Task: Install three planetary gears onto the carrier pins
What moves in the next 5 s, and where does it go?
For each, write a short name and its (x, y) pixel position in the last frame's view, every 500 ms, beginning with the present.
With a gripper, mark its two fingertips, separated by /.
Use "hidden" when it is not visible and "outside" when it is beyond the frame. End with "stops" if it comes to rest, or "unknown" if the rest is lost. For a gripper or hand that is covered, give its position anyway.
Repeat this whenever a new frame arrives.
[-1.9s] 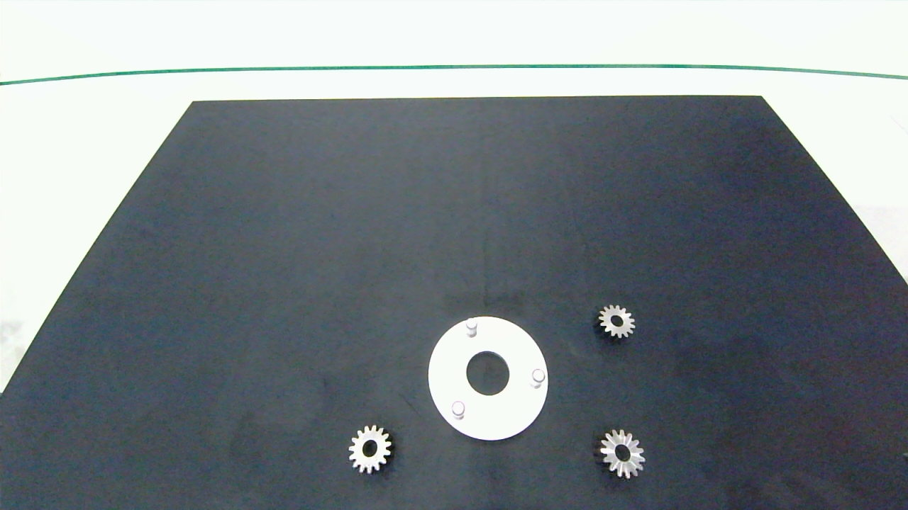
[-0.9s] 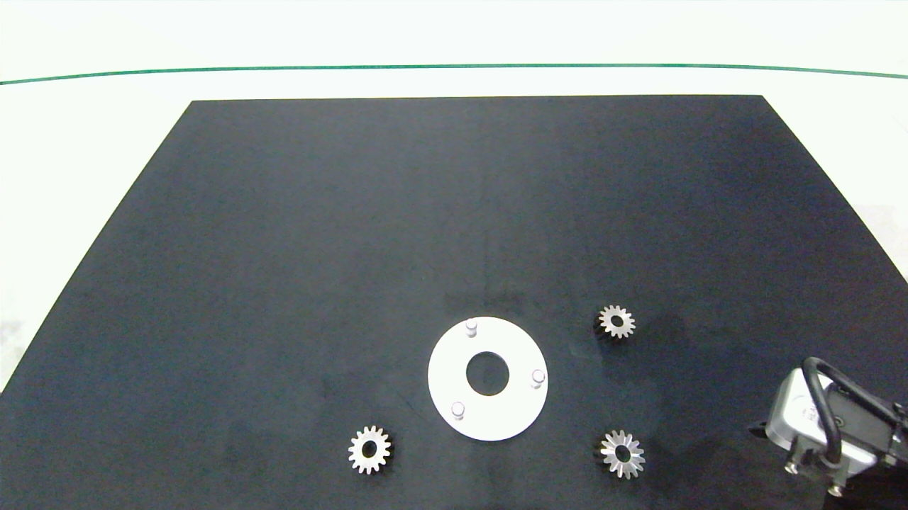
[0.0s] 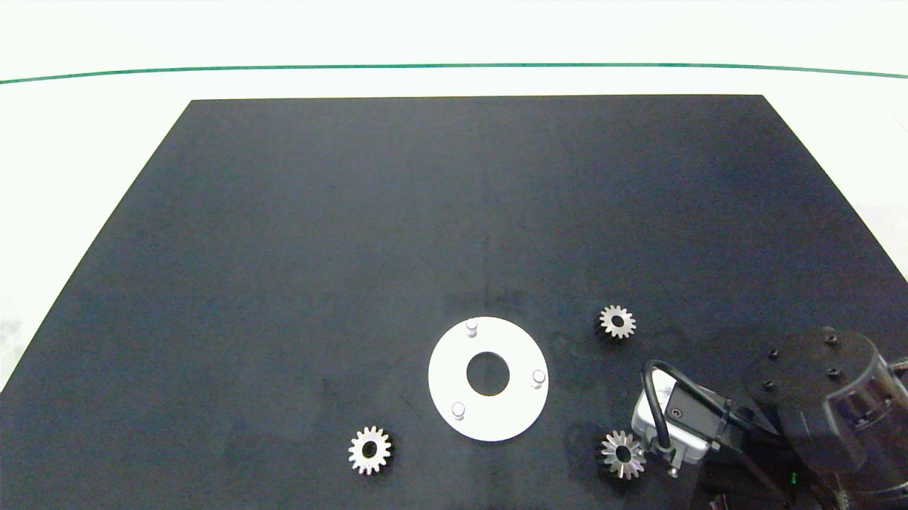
small silver gear: (621, 453) (621, 453) (621, 454) (620, 456) (620, 457) (621, 454) (624, 432) (604, 408) (576, 385) (555, 371) (548, 373)
robot's right gripper: outside/(656, 429) (615, 503)/(645, 433) (606, 483)/(632, 432) (602, 471)/(621, 435) (606, 466)/(618, 441) (613, 453)/(618, 442) (613, 435)/(617, 428) (605, 381)/(610, 375) (572, 370)/(576, 363) (549, 367)/(553, 361) (539, 371)/(543, 364)

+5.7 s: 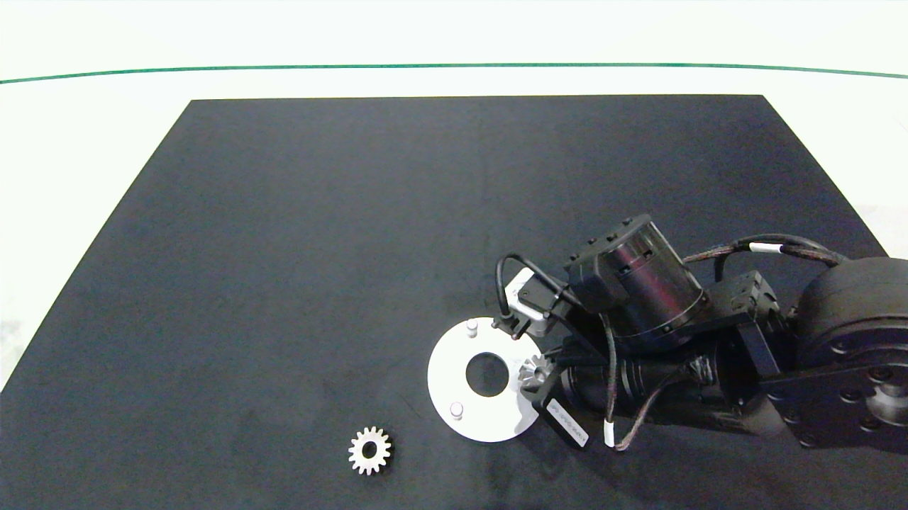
robot's right gripper: (509, 407)/(559, 337) (517, 412)/(568, 340) (686, 372)/(749, 318) (688, 355)/(753, 310) (634, 347)/(692, 305) (599, 348)/(653, 304) (589, 350)/(638, 309) (590, 341)/(631, 307) (593, 337)/(625, 311) (594, 330)/(618, 312) (598, 325)/(614, 313)

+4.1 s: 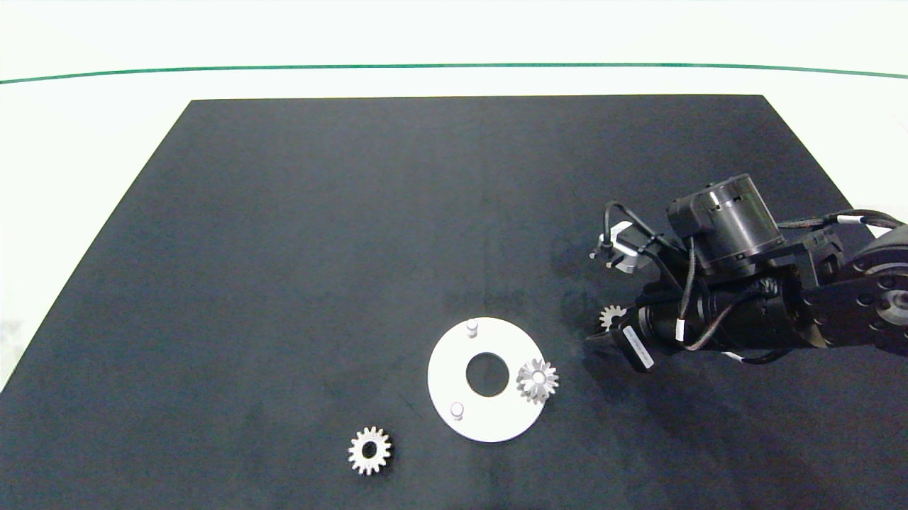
small silver gear: (616, 322) (613, 322) (613, 322) (610, 318) (586, 309) (537, 310) (494, 317) (475, 320) stops
robot's right gripper: (593, 334)/(623, 310) (595, 330)/(617, 313) (600, 325)/(614, 314) (602, 322)/(612, 313) (575, 310)/(586, 299) (518, 317)/(528, 305) (476, 323)/(486, 311) (463, 327)/(473, 315) (463, 323)/(473, 312) (468, 321)/(478, 309) (445, 340)/(498, 284)

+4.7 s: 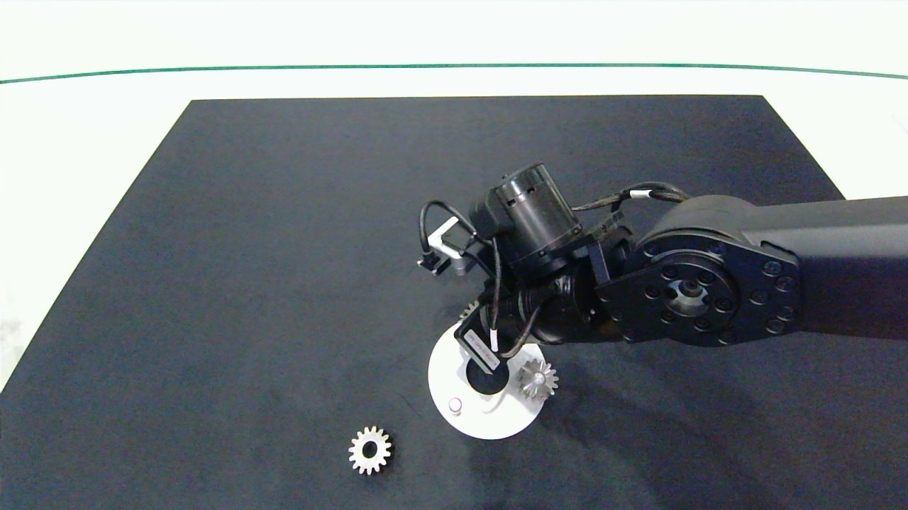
robot's right gripper: (445, 345)/(498, 287) (446, 337)/(499, 281) (451, 326)/(506, 270) (490, 286)/(551, 232) (496, 299)/(554, 246) (488, 304)/(545, 252) (483, 302)/(539, 252) (476, 299)/(532, 251) (472, 298)/(528, 250) (559, 246)/(630, 195) outside

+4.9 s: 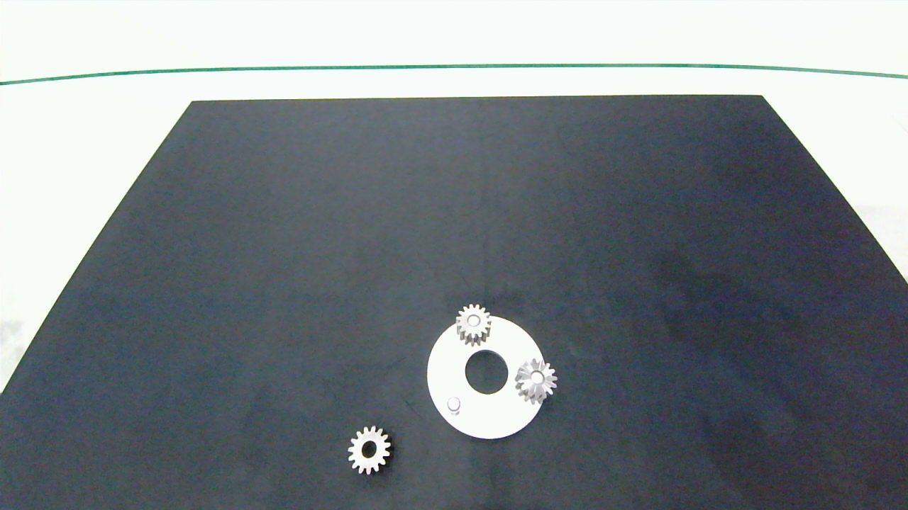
robot's left gripper: outside (3, 473)/outside (81, 481)/outside (167, 425)/outside (244, 409)/(305, 496) (305, 397)/(364, 485) (345, 398)/(400, 481) (346, 410)/(392, 481) (351, 419)/(388, 478) (359, 423)/(389, 469) (366, 428)/(386, 461)
robot's right gripper: (904, 283)/outside outside stops

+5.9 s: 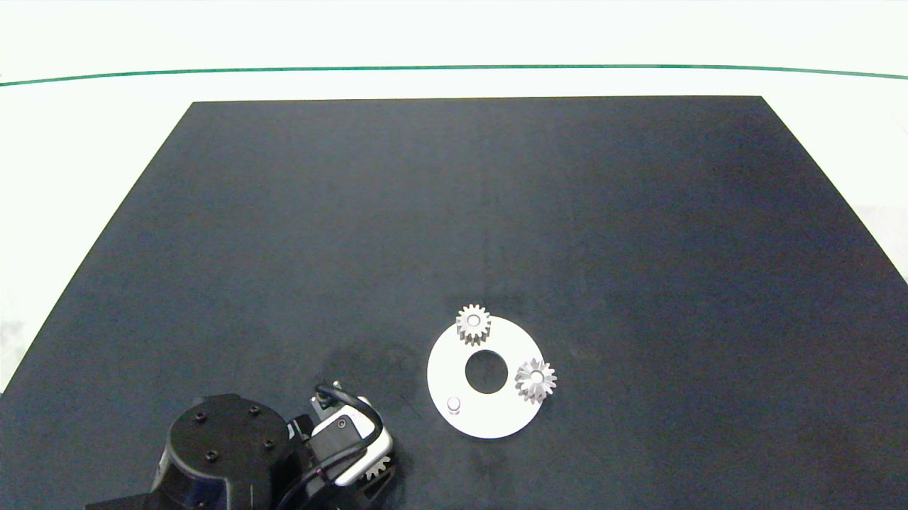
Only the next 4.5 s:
small silver gear: (372, 458) (383, 448) (398, 436) (416, 422) hidden hidden hidden hidden hidden hidden
robot's left gripper: (369, 445)/(376, 457) (384, 447)/(388, 455) (397, 415)/(402, 423) (421, 409)/(426, 417) (454, 418)/(460, 427) (479, 412)/(484, 421) (477, 407)/(482, 415) (466, 398)/(471, 406) (462, 393)/(467, 401) (454, 391)/(459, 398)

